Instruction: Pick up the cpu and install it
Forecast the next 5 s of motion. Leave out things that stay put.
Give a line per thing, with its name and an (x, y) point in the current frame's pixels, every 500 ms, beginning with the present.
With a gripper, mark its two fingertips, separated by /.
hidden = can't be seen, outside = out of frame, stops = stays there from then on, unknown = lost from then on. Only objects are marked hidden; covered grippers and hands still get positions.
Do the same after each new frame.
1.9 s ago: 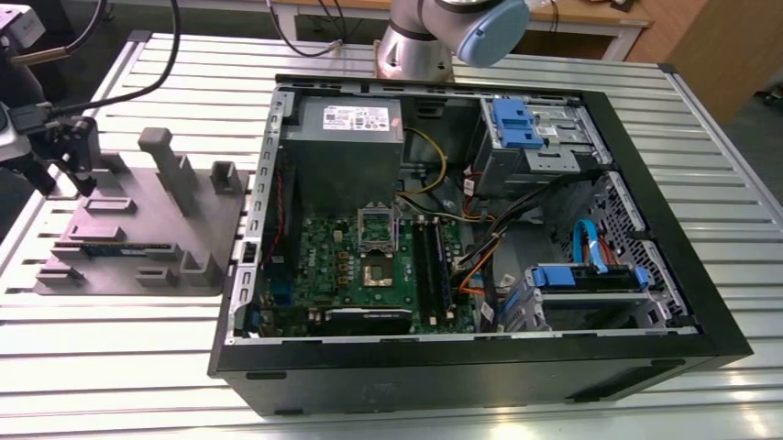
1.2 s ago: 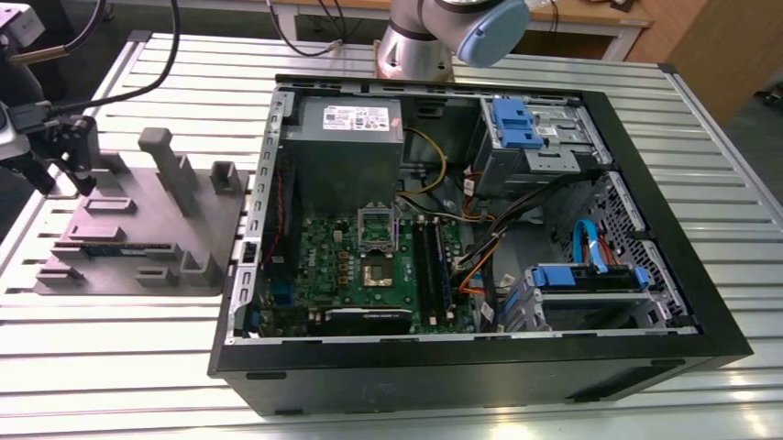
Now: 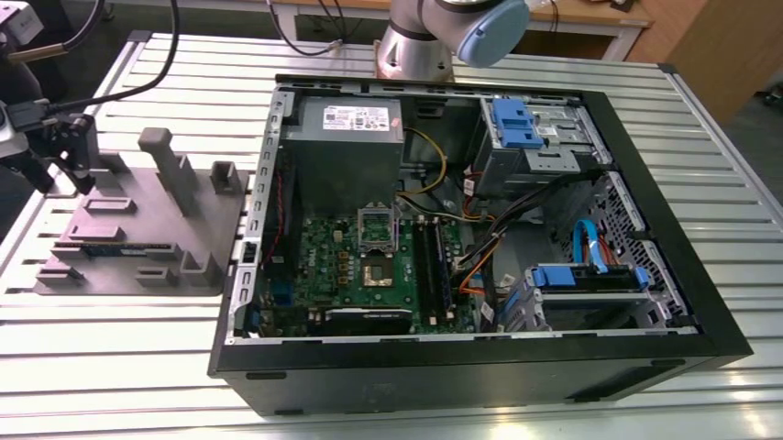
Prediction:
square silver CPU chip: (64, 189) (64, 189) (63, 188) (61, 187) (60, 186) (60, 185) (59, 185) (59, 185) (59, 185) (59, 185) (52, 177)

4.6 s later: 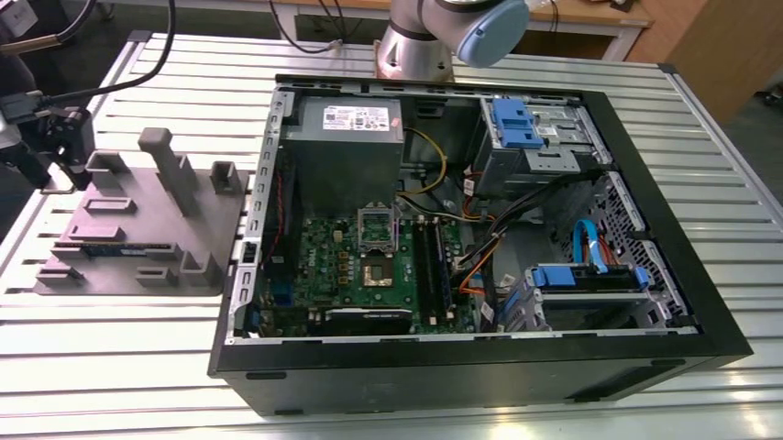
square silver CPU chip: (59, 185) (51, 176) (43, 167) (35, 158) (26, 148) (15, 133) (6, 122) (4, 119) (9, 119) (12, 115) (1, 101)
gripper: (91, 196)/(58, 196) (92, 195)/(58, 196) (83, 185)/(49, 186) (72, 172)/(36, 173) (60, 158)/(22, 158) (50, 146)/(11, 146) (42, 137)/(2, 137) (41, 135)/(1, 136) (52, 135)/(12, 136) (51, 133)/(11, 133) (37, 116)/outside

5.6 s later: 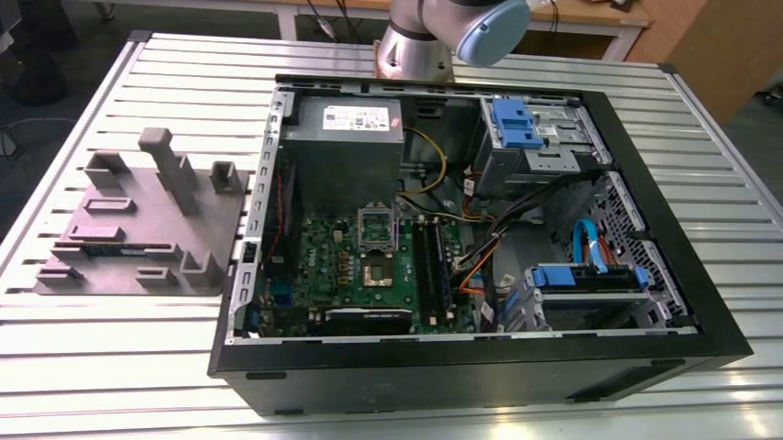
square silver CPU chip: hidden hidden (5, 75) (19, 75) (33, 76) (47, 77) (60, 77) (71, 77) (81, 77) (91, 77) (101, 78)
gripper: (20, 94)/outside (22, 93)/outside (38, 93)/outside (56, 93)/(13, 94) (73, 94)/(29, 94) (86, 94)/(43, 94) (95, 94)/(51, 94) (105, 94)/(62, 94) (115, 94)/(72, 94) (126, 94)/(83, 94) (135, 94)/(92, 94)

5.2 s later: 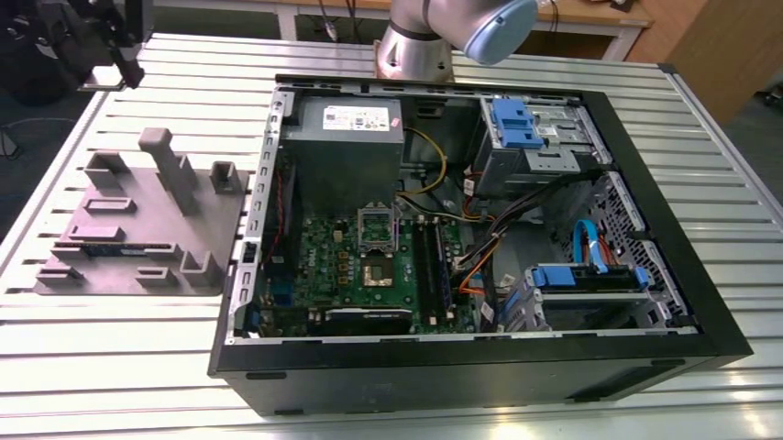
square silver CPU chip: (105, 78) (110, 78) (115, 78) (120, 78) (126, 78) (132, 79) (140, 79) (146, 79) (150, 79) (160, 80) (169, 80)
gripper: (137, 94)/(94, 94) (143, 94)/(100, 94) (148, 94)/(105, 95) (152, 95)/(109, 95) (156, 95)/(113, 95) (160, 95)/(117, 95) (170, 95)/(127, 95) (176, 95)/(134, 95) (181, 95)/(138, 95) (187, 95)/(144, 95) (198, 95)/(156, 95)

